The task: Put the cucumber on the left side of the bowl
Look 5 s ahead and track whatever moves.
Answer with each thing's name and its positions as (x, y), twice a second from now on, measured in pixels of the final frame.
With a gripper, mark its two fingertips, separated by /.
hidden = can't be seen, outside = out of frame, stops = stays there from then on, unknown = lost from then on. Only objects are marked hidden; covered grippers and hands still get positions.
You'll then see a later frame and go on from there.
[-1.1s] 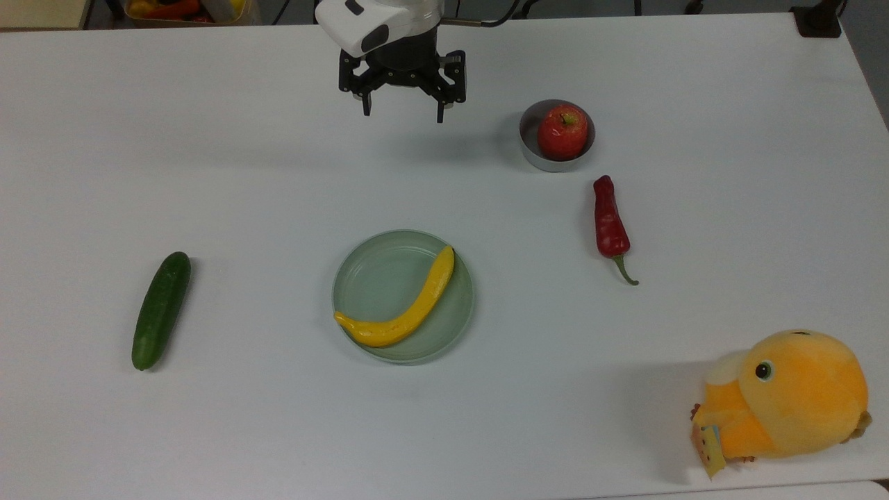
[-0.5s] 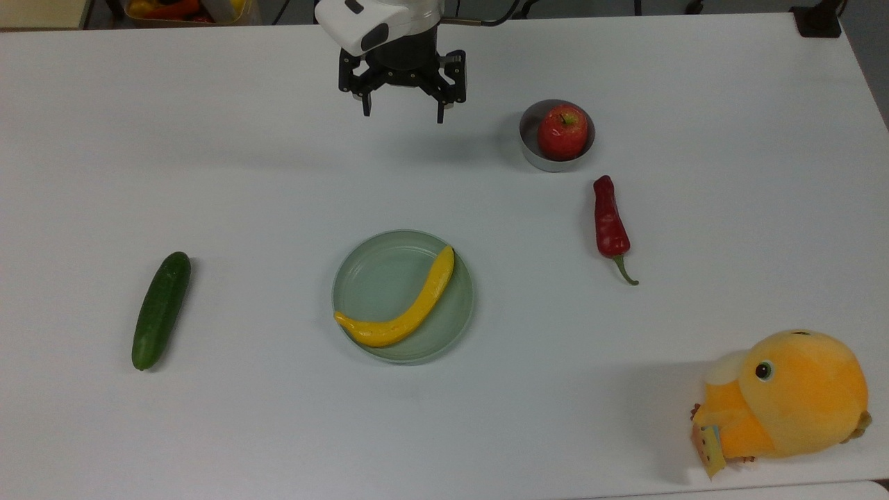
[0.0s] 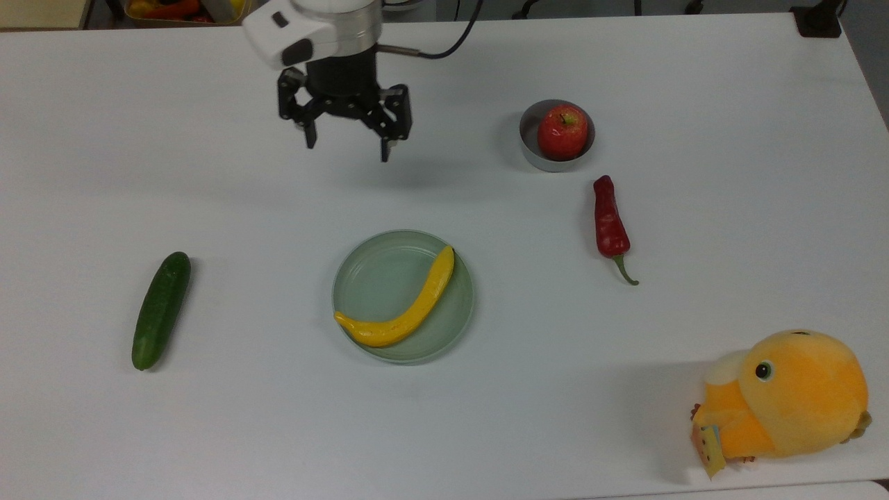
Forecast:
green cucumber: (161, 310) (161, 310) (161, 310) (156, 310) (143, 310) (138, 310) (168, 293) (276, 249) (422, 193) (543, 144) (598, 126)
gripper: (312, 145)/(379, 157) (181, 186)/(244, 210) (110, 243)/(171, 272) (109, 283)/(170, 311) (121, 296)/(168, 314) (131, 303)/(164, 315) (157, 286)/(190, 298) (264, 236)/(297, 246) (403, 186)/(437, 191) (525, 135)/(560, 136) (585, 113)/(617, 111)

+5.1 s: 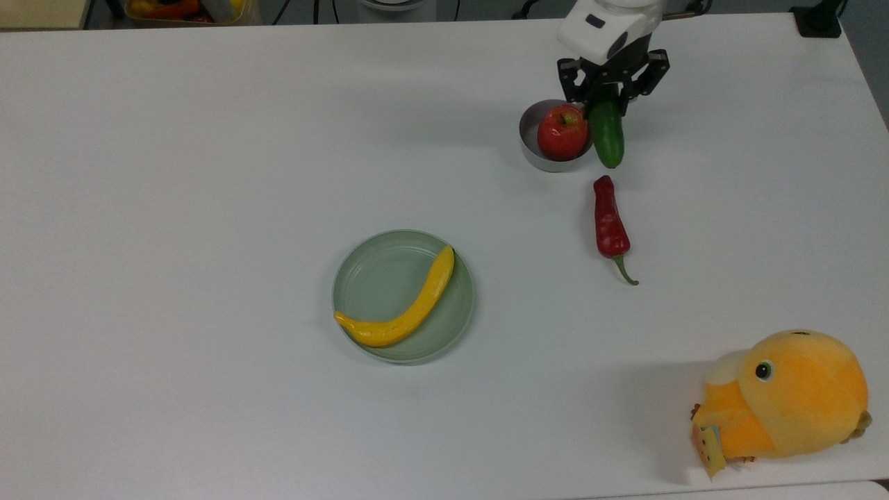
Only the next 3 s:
green cucumber: (604, 124) (612, 135) (626, 140) (659, 128) (659, 128) (645, 134) (653, 129)
gripper: (589, 114)/(621, 111) (597, 126)/(627, 122) (596, 130)/(643, 123) (591, 129)/(650, 121) (536, 118)/(600, 119) (387, 131)/(453, 142) (324, 109)/(392, 124)

